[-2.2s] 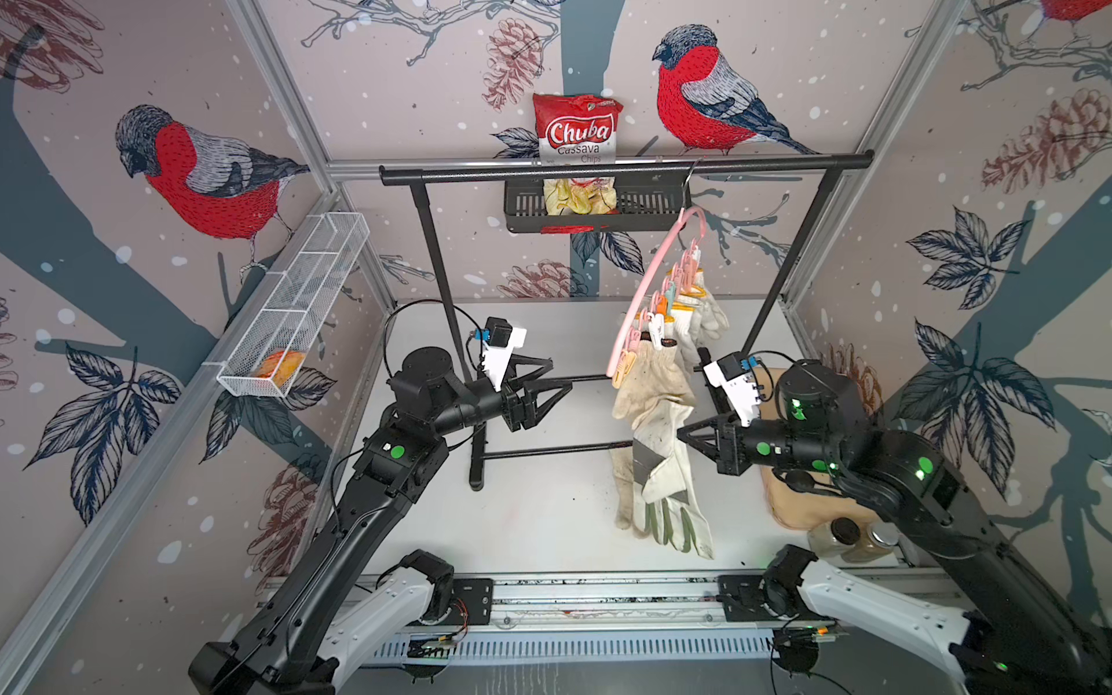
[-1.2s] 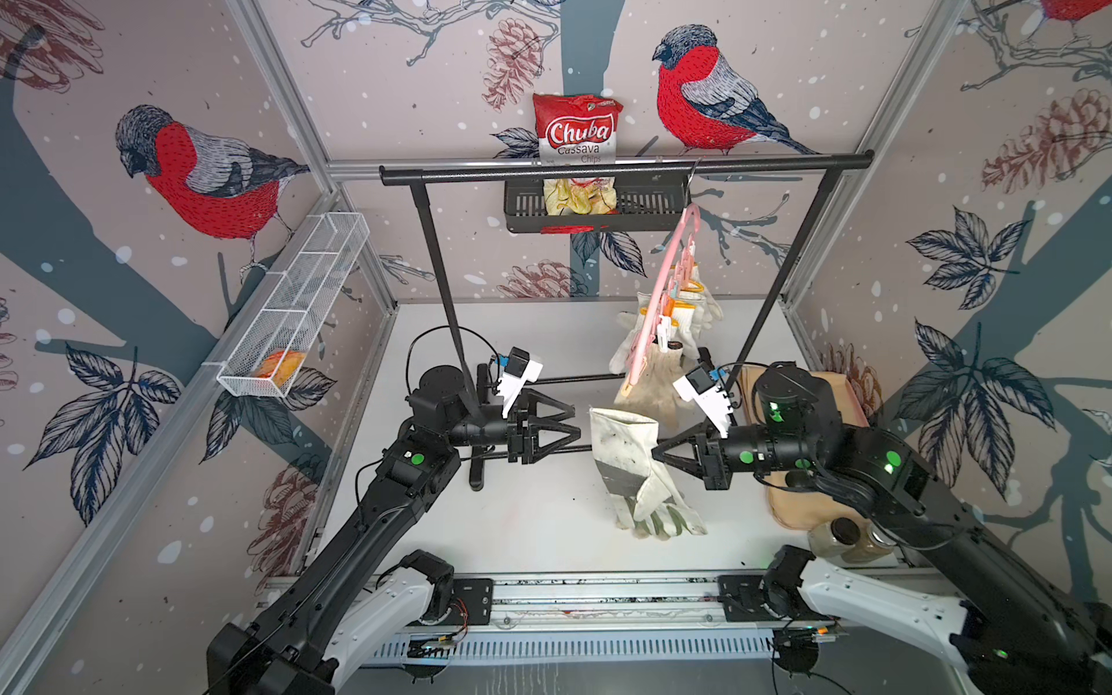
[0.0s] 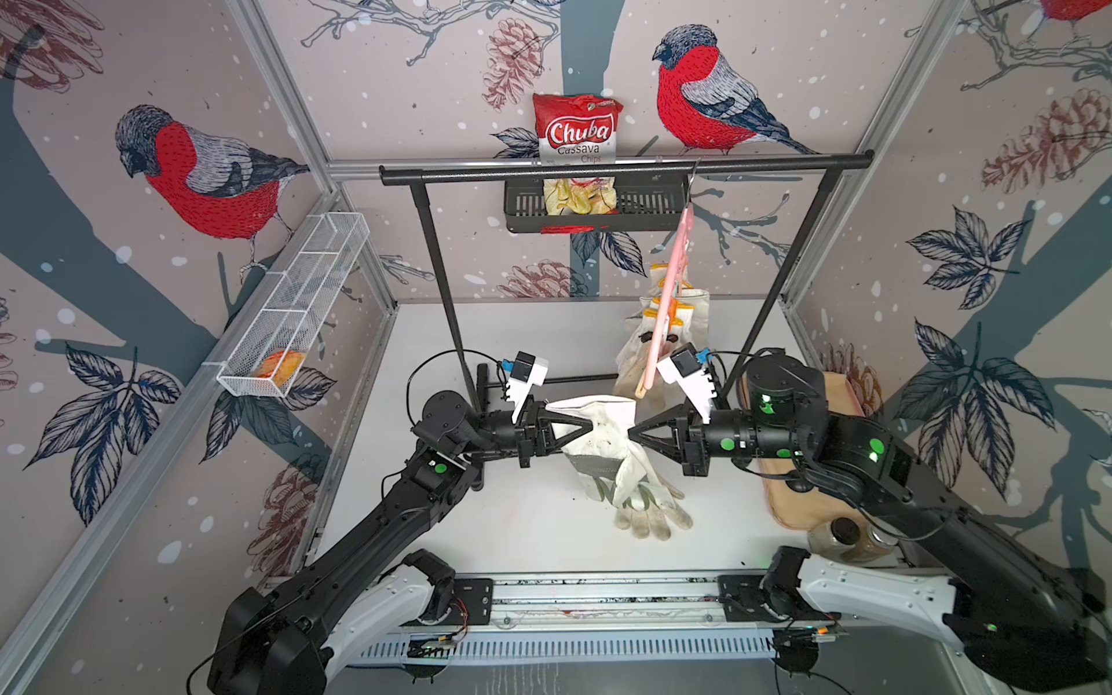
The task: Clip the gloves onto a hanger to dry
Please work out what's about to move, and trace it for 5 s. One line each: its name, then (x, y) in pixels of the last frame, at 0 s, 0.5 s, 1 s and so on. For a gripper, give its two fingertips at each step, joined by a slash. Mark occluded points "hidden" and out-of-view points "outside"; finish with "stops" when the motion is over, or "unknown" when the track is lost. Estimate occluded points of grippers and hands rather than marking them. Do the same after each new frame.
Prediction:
white and green work glove: (612, 450) (594, 414) (579, 404) (581, 408) (583, 405) stops
robot's left gripper: (591, 424)/(591, 425) (587, 394)/(587, 395) (577, 392)/(578, 392) (580, 393)/(580, 394) (582, 388)/(583, 389) (583, 386)/(584, 386) (587, 385)/(588, 386) stops
robot's right gripper: (630, 434)/(630, 433) (669, 409)/(682, 403) (689, 374)/(699, 374) (667, 355)/(675, 350) (648, 352)/(657, 346) (639, 354)/(649, 346) (638, 352)/(647, 344) (630, 350)/(638, 339) (614, 347)/(624, 335) (613, 342)/(624, 331) (604, 340)/(616, 328)

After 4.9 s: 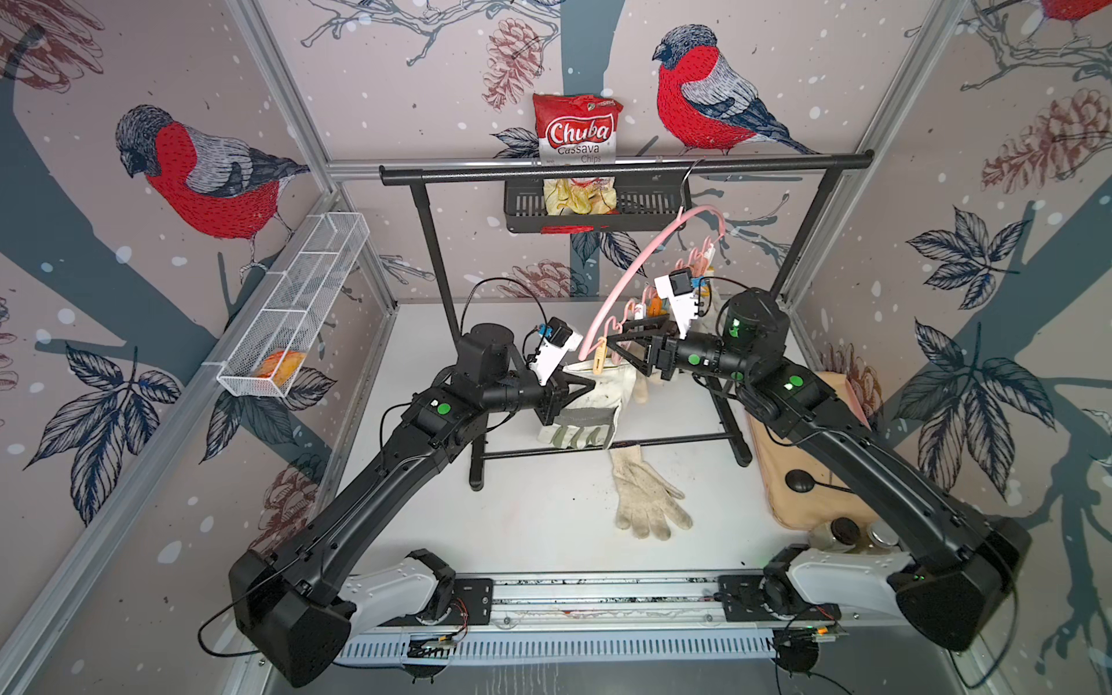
robot's right gripper: (608, 340)/(619, 328) (600, 338)/(611, 326) (602, 334)/(609, 326) (601, 333)/(609, 324) (603, 331)/(614, 321) (603, 329)/(613, 322) (605, 328)/(613, 322) (608, 330)/(619, 322) (618, 331)/(631, 322) (622, 332)/(637, 322) (631, 337)/(648, 325)

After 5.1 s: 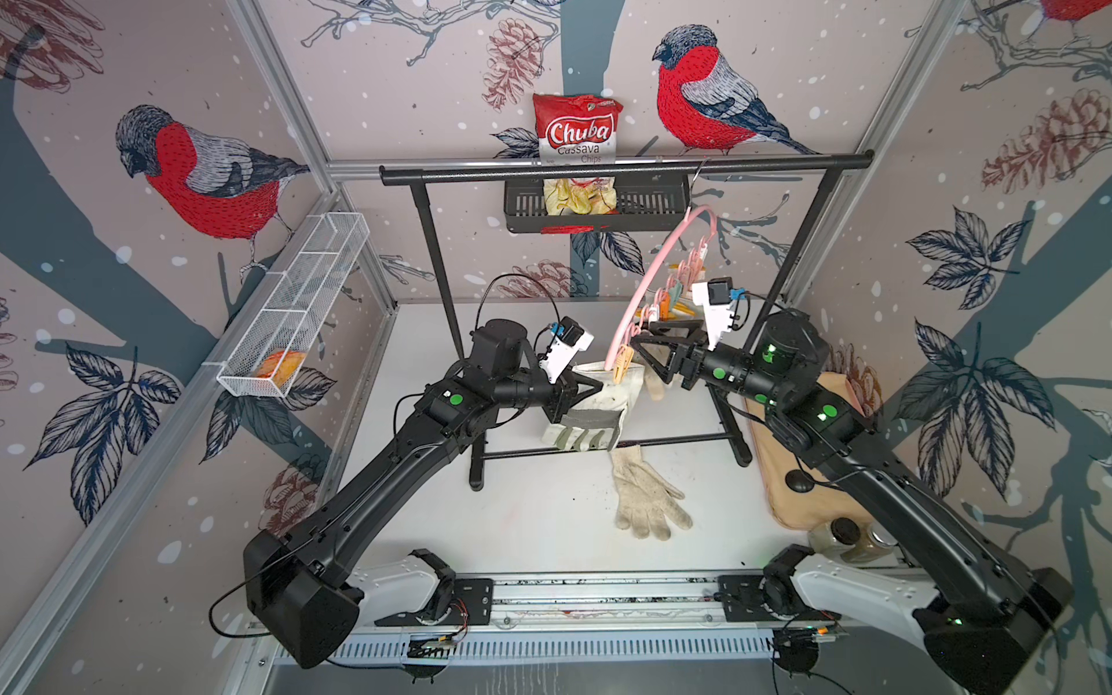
robot's right gripper: (633, 339)/(650, 326) (645, 350)/(659, 338) (643, 350)/(657, 340) (630, 340)/(646, 330) (626, 336)/(642, 325) (635, 336)/(652, 324) (644, 342)/(660, 334) (627, 339)/(642, 331) (614, 336)/(630, 328) stops

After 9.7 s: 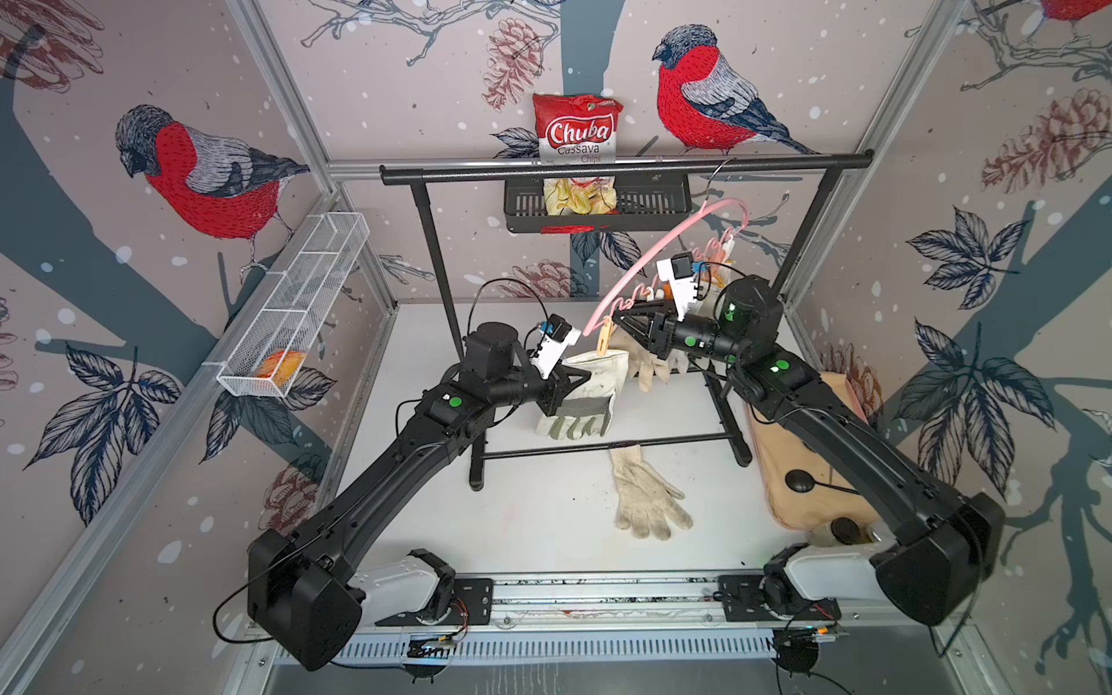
white and green work glove: (584, 393) (592, 384) (596, 375) (595, 372) (595, 370) (596, 368) (634, 384) (655, 389) (667, 388) (672, 390) (654, 385)
pink clip hanger: (667, 269) (669, 269) (671, 270) (670, 271) (670, 271) (669, 271) (692, 278) (699, 281) (703, 282) (709, 283) (700, 283)
robot's left gripper: (589, 375)/(589, 375) (601, 358)/(601, 359) (603, 356)/(604, 356) (604, 348)/(604, 349) (604, 344)/(604, 345) (603, 344)/(604, 346) (570, 335)/(589, 356) (516, 346)/(553, 367) (527, 398)/(554, 407) (544, 435)/(569, 428) (538, 444)/(563, 429)
robot's right gripper: (613, 314)/(618, 310) (616, 314)/(620, 310) (617, 316)/(620, 312) (618, 317)/(621, 313) (617, 317)/(620, 313) (615, 321)/(625, 309) (640, 327)/(660, 316) (712, 362)/(739, 372) (708, 432)/(730, 451) (674, 466)/(697, 480) (651, 467)/(676, 473)

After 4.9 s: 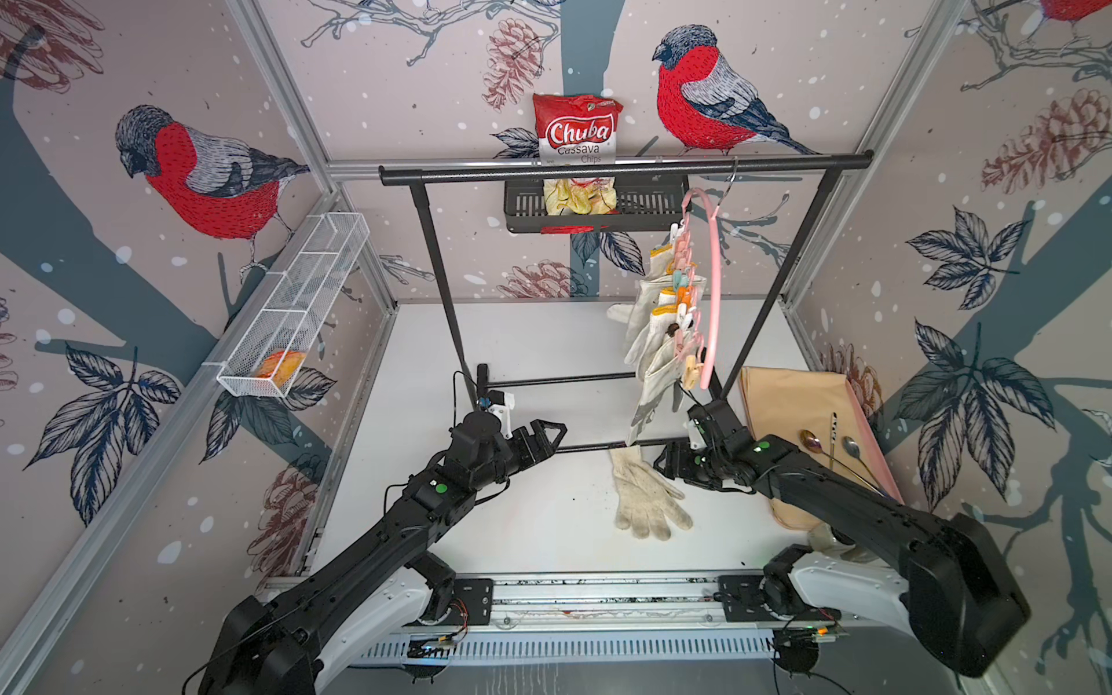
cream knit glove: (646, 493) (649, 494) (651, 495) (653, 495) (644, 482) (635, 469) (629, 462) (627, 453) stops
robot's left gripper: (539, 443)/(565, 429) (538, 444)/(564, 428) (544, 440)/(565, 427) (562, 411)/(573, 412) (583, 401)/(592, 423) (615, 433)/(618, 461) (628, 445)/(628, 447) (627, 433)/(627, 435) stops
robot's right gripper: (655, 466)/(680, 474) (638, 451)/(662, 454) (626, 451)/(634, 451) (650, 452)/(651, 452) (649, 466)/(650, 465) (644, 441)/(645, 440) (639, 435)/(641, 434) (653, 432)/(665, 423) (682, 376)/(695, 375) (655, 369)/(666, 365) (626, 371)/(641, 364)

